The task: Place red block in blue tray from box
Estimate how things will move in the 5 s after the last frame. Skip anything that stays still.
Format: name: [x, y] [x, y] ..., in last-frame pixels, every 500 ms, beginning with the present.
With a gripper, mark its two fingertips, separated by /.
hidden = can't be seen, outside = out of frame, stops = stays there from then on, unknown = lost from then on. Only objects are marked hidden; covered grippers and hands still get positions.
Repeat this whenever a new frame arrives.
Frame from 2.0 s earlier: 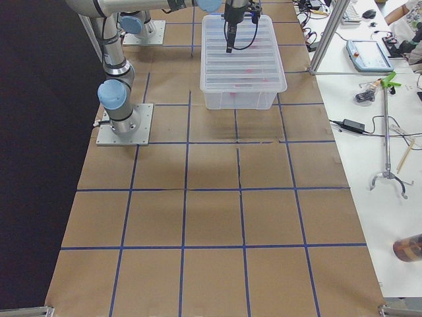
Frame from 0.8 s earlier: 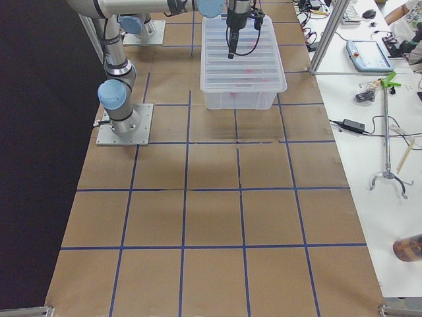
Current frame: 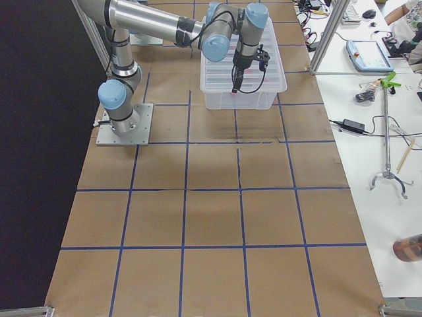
clear ribbed plastic box lid: [241, 52] [241, 55] [241, 58] [241, 61] [242, 71] [242, 78] [242, 81] [241, 83] stops
right gripper (near arm): [233, 92]/[235, 91] [233, 101]/[235, 99] [233, 109]/[235, 108] [232, 117]/[234, 116] [231, 129]/[233, 128] [231, 136]/[233, 134] [231, 129]/[233, 128] [231, 123]/[233, 121] [231, 101]/[233, 99] [229, 68]/[231, 66] [228, 52]/[230, 51]
left gripper (far arm): outside outside outside outside outside outside outside [226, 18]/[242, 18] [227, 26]/[242, 26] [231, 39]/[243, 39] [232, 45]/[242, 45]

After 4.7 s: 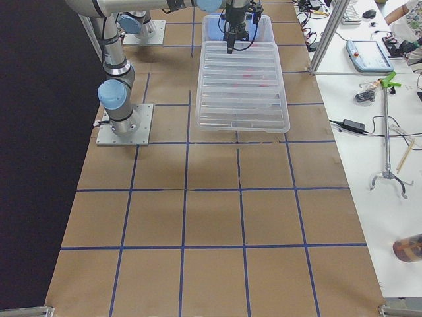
right gripper (near arm): [229, 54]/[231, 52] [227, 52]/[229, 50] [229, 55]/[231, 54] [231, 61]/[233, 60] [234, 68]/[236, 66] [236, 106]/[238, 104] [237, 136]/[239, 135] [234, 143]/[236, 141] [231, 149]/[233, 148] [228, 150]/[230, 149] [227, 144]/[229, 143]
left gripper (far arm): [232, 45]/[243, 45] [233, 44]/[241, 44] [233, 43]/[240, 43] [233, 41]/[239, 41] [233, 38]/[238, 38] [229, 27]/[235, 27] [227, 19]/[232, 19] outside outside outside outside

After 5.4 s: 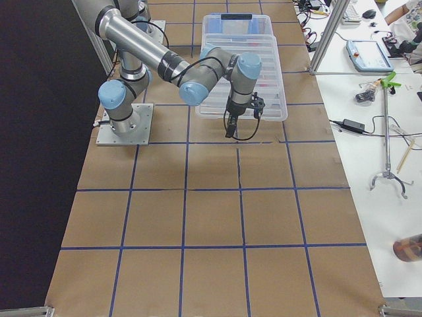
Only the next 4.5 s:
clear ribbed plastic box lid: [240, 75] [240, 69] [241, 63] [241, 59] [240, 55] [240, 52] stops
right gripper (near arm): [228, 137]/[230, 136] [229, 130]/[231, 128] [229, 122]/[231, 120] [229, 116]/[231, 114] [228, 111]/[230, 110] [228, 106]/[229, 105] [226, 89]/[228, 87] [224, 70]/[226, 69] [222, 56]/[224, 55] [221, 55]/[223, 54]

